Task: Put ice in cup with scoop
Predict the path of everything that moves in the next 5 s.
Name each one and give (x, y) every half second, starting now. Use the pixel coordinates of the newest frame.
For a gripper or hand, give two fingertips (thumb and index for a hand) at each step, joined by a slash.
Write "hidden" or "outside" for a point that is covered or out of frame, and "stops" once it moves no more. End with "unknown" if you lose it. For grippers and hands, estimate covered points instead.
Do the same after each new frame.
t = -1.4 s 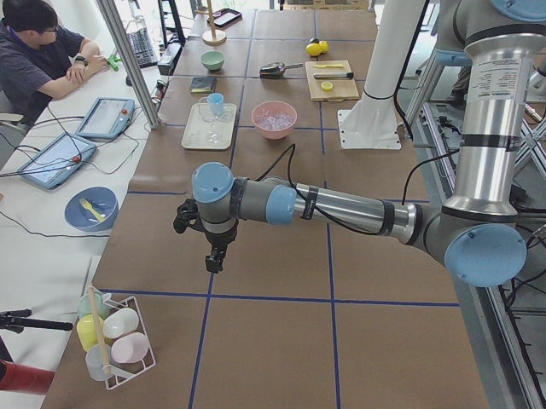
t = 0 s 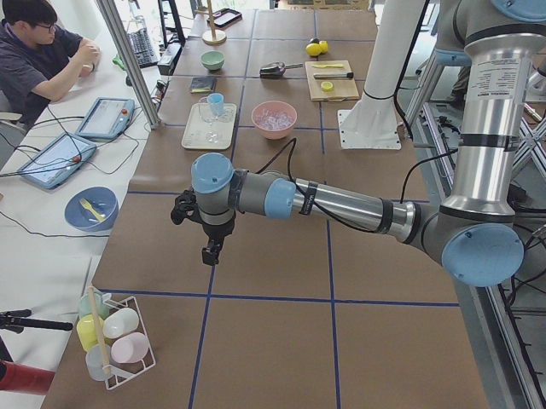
hand on the left: (92, 47)/(99, 53) (92, 48)/(99, 54) (91, 50)/(99, 56) (92, 51)/(100, 57) (93, 52)/(100, 58) (94, 54)/(101, 59) (81, 48)/(85, 52) (66, 42)/(65, 43) (51, 35)/(45, 34) (60, 33)/(67, 35) (59, 31)/(70, 35)
hand on the right: (89, 66)/(84, 72) (88, 67)/(87, 75) (88, 68)/(89, 77) (88, 69)/(90, 78) (88, 70)/(91, 80) (89, 71)/(91, 81) (78, 62)/(78, 67) (64, 50)/(61, 51) (51, 39)/(45, 35) stops
robot's left gripper: (214, 261)/(227, 234) (195, 247)/(214, 224) (189, 230)/(211, 211) (205, 194)/(229, 182) (233, 160)/(255, 154) (256, 146)/(276, 141) (270, 143)/(288, 139) (263, 141)/(282, 140) stops
robot's right gripper: (279, 9)/(276, 2) (275, 8)/(273, 1) (275, 9)/(272, 2) (276, 9)/(273, 4) (275, 12)/(272, 6) (275, 18)/(271, 12) (274, 18)/(271, 12) (274, 18)/(271, 12) (275, 19)/(271, 13) (280, 31)/(278, 24) (290, 50)/(290, 42)

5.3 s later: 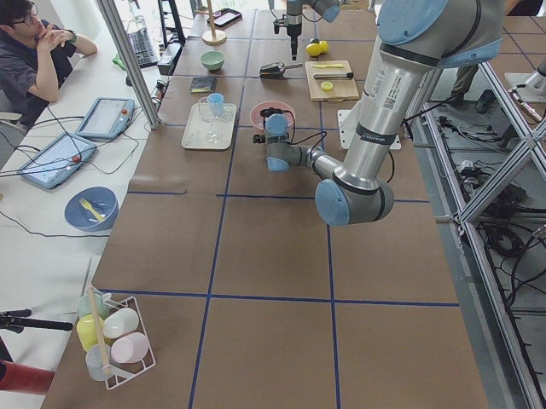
metal scoop: (276, 69) (276, 69) (276, 68) (276, 67) (276, 66) (276, 63) (274, 67) (276, 72) (278, 77) (281, 82) (283, 88)
robot's right gripper: (296, 60)/(296, 51) (297, 70)/(296, 62) (296, 72)/(296, 66) (297, 72)/(297, 68) (297, 69)/(297, 67) (298, 64)/(298, 61) (298, 64)/(296, 61) (300, 63)/(298, 60) (301, 66)/(298, 64) (302, 70)/(299, 68) (303, 73)/(299, 71)

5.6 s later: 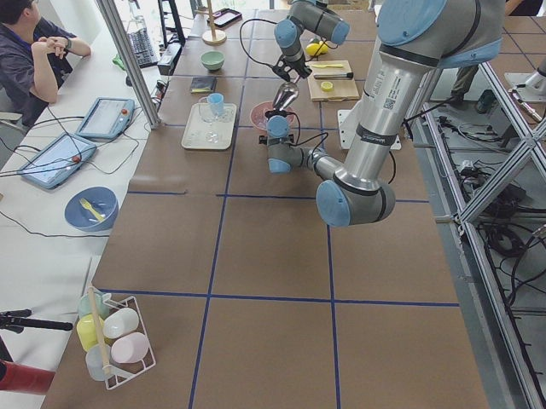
metal scoop: (286, 95) (284, 101) (282, 106) (279, 109) (279, 108) (277, 102) (272, 92) (267, 82) (255, 77) (241, 74) (227, 71)
robot's right gripper: (306, 77)/(303, 75) (305, 82)/(302, 80) (300, 91)/(297, 89) (296, 97)/(293, 95) (295, 99)/(292, 97) (297, 98)/(294, 96) (296, 95)/(293, 93) (292, 80)/(289, 78) (278, 67)/(276, 64) (257, 64)/(255, 61) (251, 61)/(248, 58)

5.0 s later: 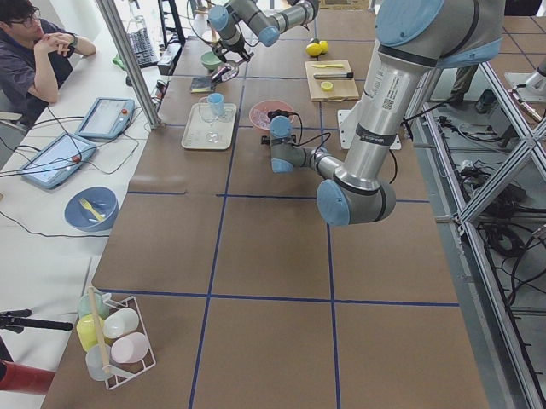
metal scoop: (226, 71) (227, 69) (227, 67) (228, 66) (227, 65) (227, 59) (228, 46) (242, 40) (260, 38) (270, 50) (275, 58)
robot's right gripper: (251, 61)/(248, 58) (249, 56)/(246, 54) (251, 49)/(248, 47) (251, 48)/(248, 45) (251, 48)/(248, 45) (249, 46)/(247, 43) (250, 39)/(248, 36) (272, 35)/(271, 32) (285, 40)/(285, 38) (293, 54)/(293, 51) (299, 64)/(300, 62)

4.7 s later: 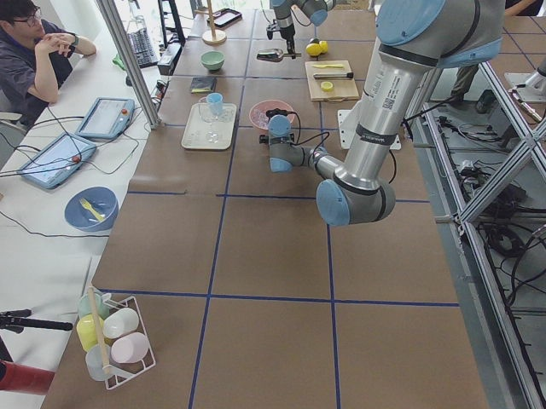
metal scoop: (274, 55) (277, 60) (279, 65) (282, 69) stops
robot's left gripper: (266, 142)/(285, 141) (267, 142)/(286, 142) (267, 142)/(286, 142) (267, 143)/(286, 142) (267, 143)/(286, 142) (267, 142)/(286, 142) (267, 141)/(286, 141) (262, 141)/(282, 141) (248, 142)/(268, 142) (212, 165)/(234, 161) (176, 195)/(199, 184)
robot's right gripper: (296, 59)/(296, 57) (301, 66)/(301, 64) (303, 69)/(303, 67) (304, 71)/(303, 69) (304, 72)/(303, 69) (300, 73)/(300, 64) (285, 61)/(284, 51) (273, 34)/(271, 25) (283, 9)/(279, 2) (290, 5)/outside (290, 5)/outside

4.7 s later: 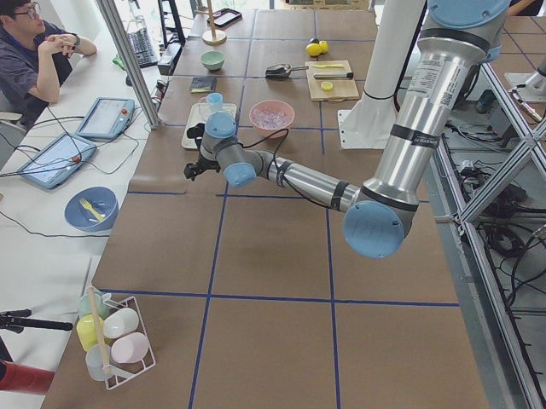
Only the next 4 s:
hand on the left: (59, 38)/(70, 44) (54, 40)/(54, 43) (52, 42)/(45, 43) (55, 42)/(55, 45) (59, 42)/(66, 47) (60, 42)/(72, 48) stops
hand on the right: (54, 38)/(47, 41) (56, 42)/(54, 48) (58, 44)/(59, 52) (58, 42)/(56, 48) (58, 40)/(52, 44) stops
robot's left gripper: (193, 178)/(216, 171) (171, 215)/(193, 198) (192, 267)/(211, 243) (205, 287)/(218, 258) (212, 288)/(220, 257) (211, 288)/(219, 257) stops

